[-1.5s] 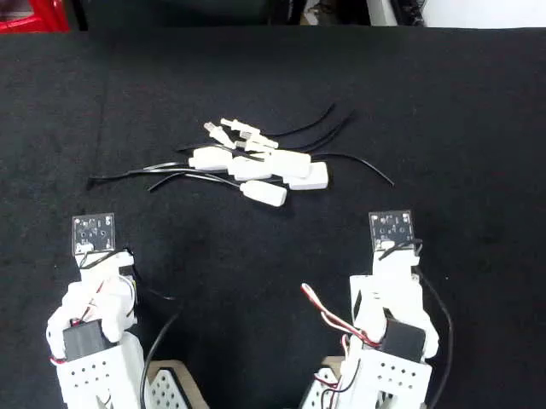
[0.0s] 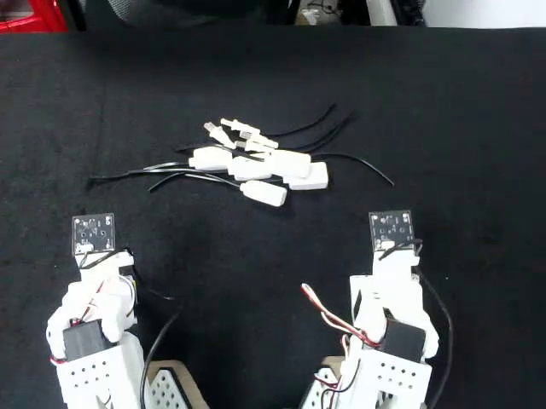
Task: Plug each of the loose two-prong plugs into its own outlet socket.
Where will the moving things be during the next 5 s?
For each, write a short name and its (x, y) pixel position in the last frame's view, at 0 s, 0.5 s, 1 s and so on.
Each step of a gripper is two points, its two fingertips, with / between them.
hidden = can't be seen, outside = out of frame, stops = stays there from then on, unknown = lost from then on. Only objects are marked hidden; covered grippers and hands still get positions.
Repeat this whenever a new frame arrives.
left gripper: (104, 268)/(116, 267) (104, 268)/(117, 267) (104, 268)/(117, 267) (112, 266)/(126, 266) (125, 263)/(141, 265) (151, 248)/(169, 254) (186, 224)/(207, 236) (220, 199)/(245, 218) (239, 191)/(256, 214) (256, 183)/(266, 209) (266, 179)/(271, 203)
right gripper: (389, 260)/(378, 261) (389, 260)/(378, 261) (389, 260)/(378, 261) (389, 260)/(378, 261) (389, 260)/(378, 261) (387, 254)/(376, 255) (385, 244)/(373, 247) (382, 234)/(370, 238) (387, 236)/(375, 239) stops

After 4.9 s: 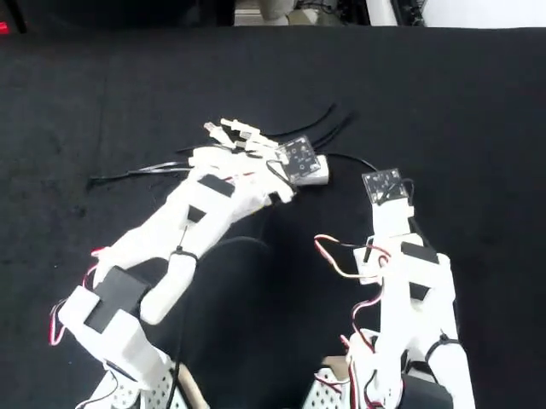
white outlet socket with black cord: hidden hidden hidden (279, 205) (266, 235) (234, 268) (215, 281) stops
left gripper: (265, 179)/(270, 202) (267, 181)/(273, 206) (268, 183)/(275, 209) (266, 195)/(270, 221) (247, 228)/(248, 251) (206, 264)/(213, 286) (163, 267)/(185, 283) (133, 245)/(168, 249) (116, 248)/(154, 248) (119, 254)/(155, 256) (122, 259)/(155, 263)
right gripper: (392, 237)/(380, 239) (392, 237)/(380, 239) (392, 237)/(380, 239) (392, 237)/(380, 239) (392, 237)/(380, 239) (392, 237)/(380, 239) (390, 211)/(375, 215) (357, 158)/(337, 166) (302, 133)/(283, 148) (278, 129)/(262, 148) (258, 127)/(246, 150)

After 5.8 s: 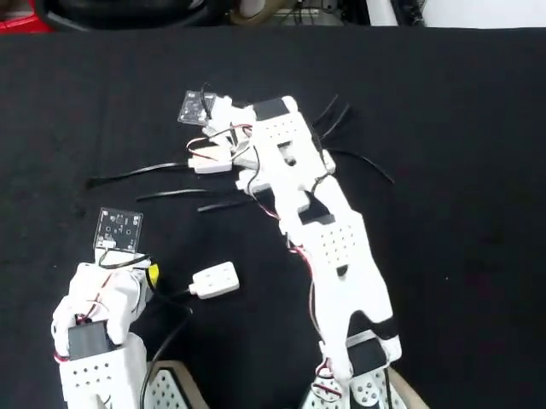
white outlet socket with black cord: (258, 179) (262, 185) (265, 193) stops
white outlet socket with black cord: (313, 166) (316, 168) (327, 186) (327, 187) (327, 187) (327, 187) (327, 187) hidden (327, 187) stops
white two-prong plug with black cord: (220, 139) (222, 147) (232, 153) (233, 154) hidden (233, 154) stops
white two-prong plug with black cord: hidden hidden hidden (241, 122) hidden (253, 269) (253, 269) (253, 269) (254, 269) (260, 267) (265, 264)
right gripper: (258, 140)/(252, 160) (258, 147)/(254, 162) (257, 143)/(254, 157) (249, 149)/(247, 164) (250, 197)/(246, 211) (270, 243)/(258, 257) (282, 233)/(260, 247) (310, 187)/(289, 199) (285, 236)/(263, 249) (285, 244)/(262, 255) (284, 252)/(261, 262)

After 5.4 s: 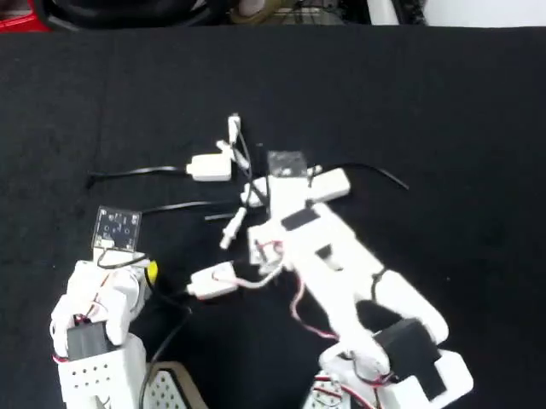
white two-prong plug with black cord: (270, 262) (277, 264) (284, 266) (285, 266) (285, 266) (284, 268) (282, 270) (277, 274) (283, 268) (288, 273) (287, 274)
right gripper: (284, 259)/(260, 267) (289, 258)/(267, 268) (293, 257)/(274, 269) (294, 256)/(276, 269) (294, 256)/(278, 269) (292, 258)/(276, 271) (289, 262)/(271, 276) (285, 264)/(267, 278) (290, 257)/(272, 270) (293, 260)/(277, 272) (293, 262)/(279, 273)

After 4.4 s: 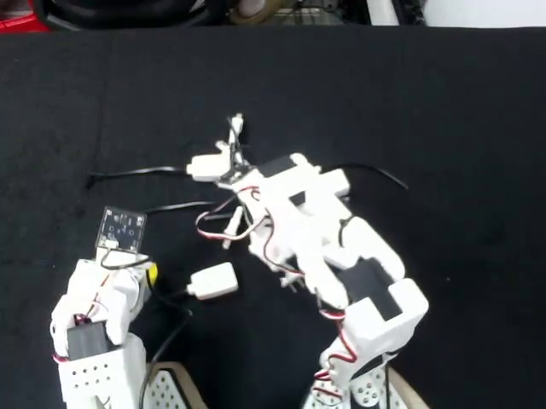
white two-prong plug with black cord: (288, 273) (288, 273) (285, 278) (285, 282) (283, 285) hidden hidden (224, 249) (219, 255) hidden hidden
white two-prong plug with black cord: (236, 128) (236, 128) (236, 128) (237, 128) (239, 132) hidden hidden (256, 149) stops
left gripper: (123, 258)/(155, 262) (123, 258)/(155, 262) (123, 258)/(155, 262) (123, 258)/(155, 262) (123, 258)/(155, 262) (123, 258)/(156, 262) (117, 237)/(156, 239) (129, 198)/(180, 199) (183, 214)/(232, 232) (152, 229)/(196, 240) (122, 243)/(159, 248)
right gripper: (293, 260)/(276, 272) (294, 261)/(280, 272) (289, 268)/(276, 279) (289, 270)/(276, 281) (286, 273)/(275, 282) (266, 212)/(256, 220) (252, 207)/(241, 215) (224, 247)/(212, 255) (224, 253)/(213, 261) (229, 256)/(218, 265) (233, 259)/(222, 268)

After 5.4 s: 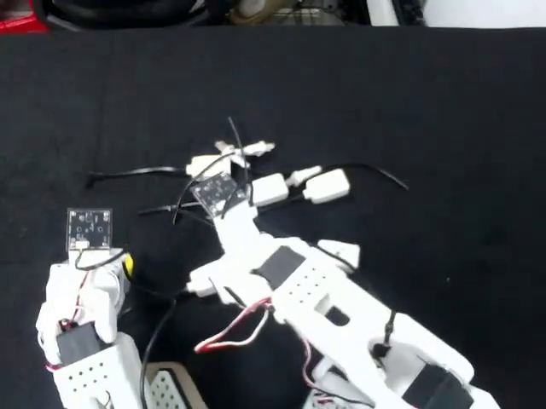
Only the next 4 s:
white outlet socket with black cord: (212, 279) (212, 283) (212, 287) (210, 292) (208, 296) (208, 297) (209, 300) (210, 303) (210, 305)
left gripper: (98, 255)/(130, 254) (98, 255)/(130, 254) (98, 255)/(130, 254) (98, 255)/(130, 254) (100, 246)/(136, 244) (156, 222)/(200, 231) (179, 240)/(216, 255) (178, 260)/(204, 277) (167, 272)/(186, 285)
right gripper: (236, 262)/(225, 271) (237, 264)/(226, 273) (237, 266)/(226, 275) (235, 269)/(224, 278) (232, 272)/(221, 281) (232, 273)/(221, 283) (233, 275)/(222, 285) (233, 278)/(222, 287) (234, 280)/(223, 289)

